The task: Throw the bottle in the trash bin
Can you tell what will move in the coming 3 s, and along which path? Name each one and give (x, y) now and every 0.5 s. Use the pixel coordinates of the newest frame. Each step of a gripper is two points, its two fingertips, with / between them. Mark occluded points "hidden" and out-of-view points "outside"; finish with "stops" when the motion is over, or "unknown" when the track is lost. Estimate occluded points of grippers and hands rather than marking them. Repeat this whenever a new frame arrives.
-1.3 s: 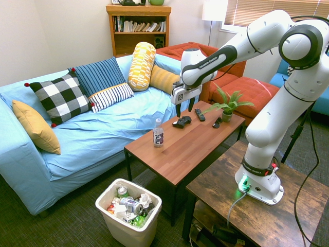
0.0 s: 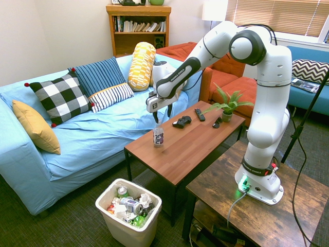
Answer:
clear plastic bottle: (158, 134) (158, 134) (158, 134) (158, 134) (159, 134) (145, 133) (133, 159)
robot gripper: (157, 123)/(169, 117) (156, 125)/(167, 120) (154, 127)/(165, 121) (156, 126)/(163, 122) (156, 125)/(161, 122) (142, 125)/(147, 122) (129, 151)/(135, 147)

